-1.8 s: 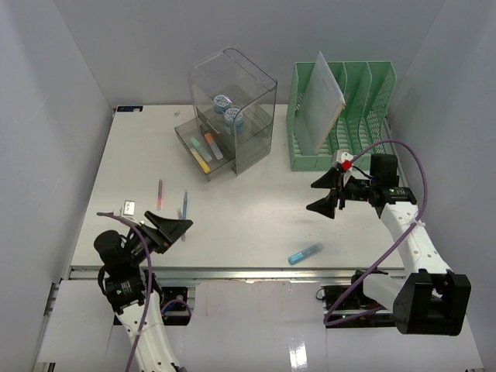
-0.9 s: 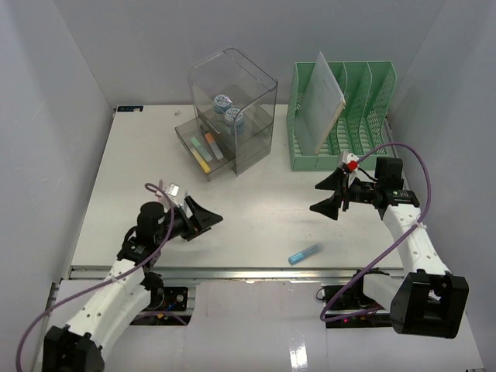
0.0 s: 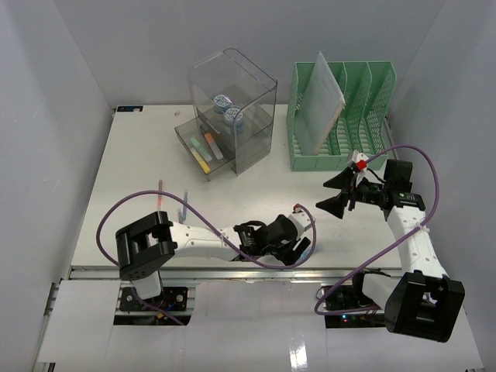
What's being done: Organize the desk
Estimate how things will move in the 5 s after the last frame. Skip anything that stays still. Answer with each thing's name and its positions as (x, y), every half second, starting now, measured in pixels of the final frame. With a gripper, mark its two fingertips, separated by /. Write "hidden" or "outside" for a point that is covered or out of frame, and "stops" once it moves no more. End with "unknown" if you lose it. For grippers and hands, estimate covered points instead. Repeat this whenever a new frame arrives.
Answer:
blue highlighter: (305, 253) hidden hidden hidden (212, 177) (213, 152) (213, 142) (210, 146) (210, 146) (212, 144) hidden
clear highlighter drawer: (209, 146) (209, 146) (209, 146) (209, 146) (209, 146) (209, 146) (209, 146) (209, 146) (209, 146) (218, 140) (225, 136)
robot's left gripper: (285, 240)/(299, 255) (298, 243)/(311, 257) (299, 246)/(305, 253) (275, 247)/(281, 251) (210, 181)/(215, 179) (205, 143)/(212, 136) (200, 139)/(211, 128) (171, 157)/(174, 153) (180, 159)/(181, 157) (188, 151)/(191, 147) (209, 144)/(214, 137)

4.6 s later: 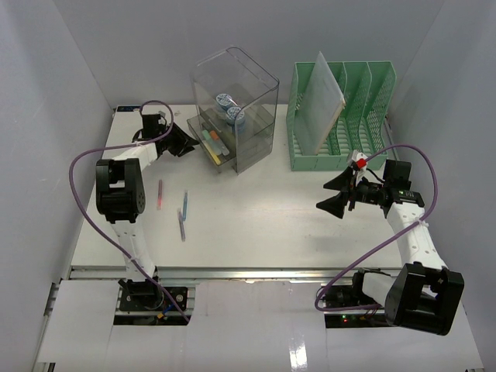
clear highlighter drawer: (221, 138) (227, 135) (233, 132) stops
clear pen drawer: (235, 142) (235, 142) (235, 142) (235, 142) (234, 142) (231, 144) (227, 146) (213, 153) stops
robot's left gripper: (194, 147)/(199, 142) (210, 144)/(216, 136) (206, 155)/(211, 148) (211, 145)/(214, 139) (215, 145)/(218, 140) (217, 141)/(217, 141) (198, 153)/(198, 152) (187, 160)/(193, 146) (154, 174)/(170, 164) (134, 199)/(152, 184) (136, 206)/(154, 192)
robot's right gripper: (316, 204)/(323, 186) (316, 204)/(323, 186) (316, 204)/(323, 187) (316, 204)/(323, 187) (316, 205)/(323, 187) (316, 205)/(323, 187) (316, 205)/(323, 187) (312, 208)/(319, 190) (242, 210)/(246, 187) (184, 201)/(202, 187) (180, 193)/(195, 187)

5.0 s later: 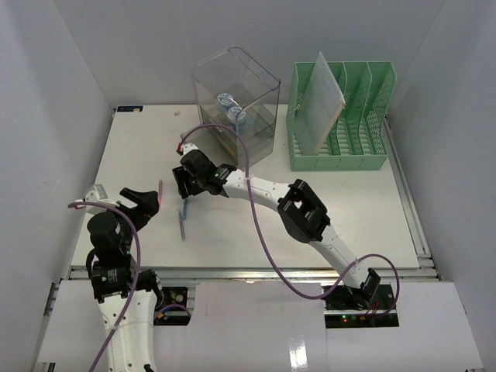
blue pen: (184, 205) (184, 205) (186, 206) (196, 207) (210, 207) (220, 200) (215, 168) (212, 151) hidden hidden hidden
robot's left gripper: (136, 206)/(154, 191) (136, 207)/(154, 192) (137, 207)/(155, 192) (146, 209)/(162, 195) (159, 223)/(171, 205) (167, 228)/(180, 209) (166, 220)/(182, 205) (175, 223)/(195, 213) (174, 221)/(192, 213) (178, 219)/(186, 217) (188, 220)/(190, 219)
robot's right gripper: (180, 192)/(195, 186) (182, 195)/(196, 190) (184, 195)/(196, 190) (194, 199)/(203, 194) (204, 199)/(207, 197) (210, 206)/(211, 204) (194, 145)/(195, 143) (198, 149)/(200, 147) (207, 182)/(214, 160) (262, 202)/(264, 178) (292, 197)/(297, 172)

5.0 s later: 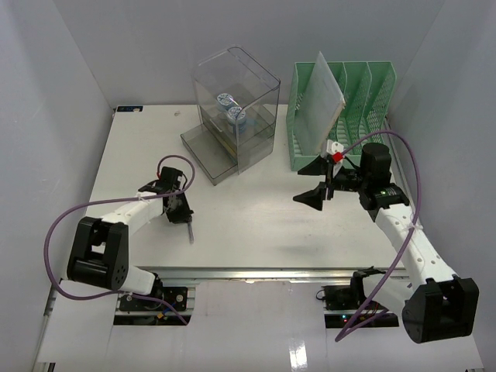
purple pen: (189, 228) (213, 180) (215, 159) (205, 161) stops
pink pen: hidden (160, 195) (160, 195) (160, 195) (158, 195) (157, 196) (171, 181) (195, 158) (211, 156) (224, 153) (219, 155)
robot's left gripper: (188, 220)/(190, 219) (215, 162)/(216, 161) (210, 150)/(216, 144) (157, 164)/(168, 157) (145, 196)/(160, 191) (154, 197)/(159, 196) (178, 182)/(180, 181) (202, 148)/(203, 146) (208, 146)/(210, 143) (207, 146)/(209, 142) (188, 158)/(189, 157)
robot's right gripper: (292, 197)/(297, 172) (301, 199)/(305, 175) (302, 198)/(308, 174) (304, 197)/(310, 173) (305, 196)/(311, 172) (305, 196)/(311, 172) (305, 196)/(311, 172) (306, 195)/(313, 172) stops

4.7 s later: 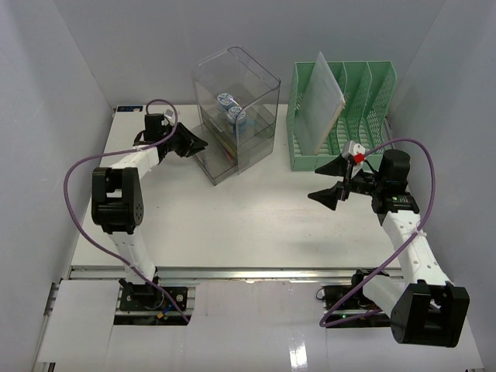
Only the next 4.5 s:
clear pen drawer: (213, 153) (213, 153) (216, 151) (227, 146) (235, 142) stops
purple pen: (205, 161) (205, 161) (208, 161) (216, 160) hidden hidden hidden hidden hidden hidden
pink pen: (227, 152) (215, 157) (210, 161) (219, 160) hidden hidden hidden hidden hidden hidden
robot's left gripper: (204, 147)/(206, 143) (189, 166)/(190, 166) (197, 175)/(198, 174) (213, 157)/(215, 155) (216, 148)/(219, 145) (214, 154)/(216, 150) (163, 156)/(178, 146) (167, 182)/(186, 186) (174, 188)/(192, 195) (174, 189)/(193, 196)
robot's right gripper: (308, 194)/(315, 171) (308, 193)/(316, 170) (309, 193)/(316, 171) (309, 193)/(316, 171) (309, 193)/(317, 171) (311, 191)/(320, 170) (317, 189)/(330, 171) (330, 187)/(351, 172) (338, 189)/(362, 181) (339, 190)/(364, 183)

